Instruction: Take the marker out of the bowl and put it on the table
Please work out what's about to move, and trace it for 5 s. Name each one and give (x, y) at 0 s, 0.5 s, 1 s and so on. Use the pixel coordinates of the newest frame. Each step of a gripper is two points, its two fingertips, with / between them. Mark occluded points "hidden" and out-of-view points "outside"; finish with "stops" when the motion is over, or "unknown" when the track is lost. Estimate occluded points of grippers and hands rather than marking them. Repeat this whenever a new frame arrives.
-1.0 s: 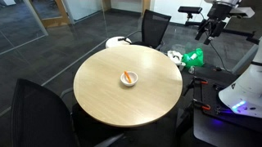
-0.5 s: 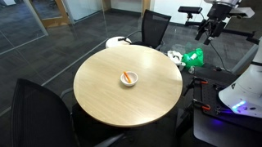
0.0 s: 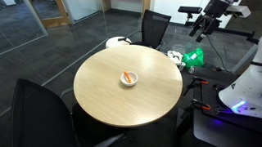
gripper: (190, 36)/(197, 41) (176, 38)/(177, 44) (158, 43)/(153, 48) (144, 52)/(136, 57) (138, 61)/(129, 65) (137, 68)/(128, 72) (136, 69)/(128, 74) (138, 70)/(129, 75) (138, 71)/(130, 76) (135, 73)/(128, 77) (131, 74)/(125, 77)

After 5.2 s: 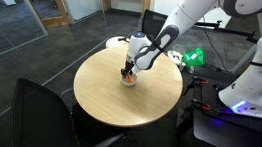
orange marker: (128, 77) (127, 77) (127, 78) (133, 74) (141, 71) (148, 69) (149, 70) (146, 74) (146, 77) stops
gripper: (130, 74)/(124, 77) (127, 77)/(125, 78) (127, 76)/(125, 77) (129, 72)/(128, 73) (140, 68)/(138, 68) (148, 66)/(146, 66) (149, 67)/(147, 68) (147, 72)/(145, 72) (148, 73)/(143, 74) (151, 70)/(141, 72) (156, 68)/(146, 69)

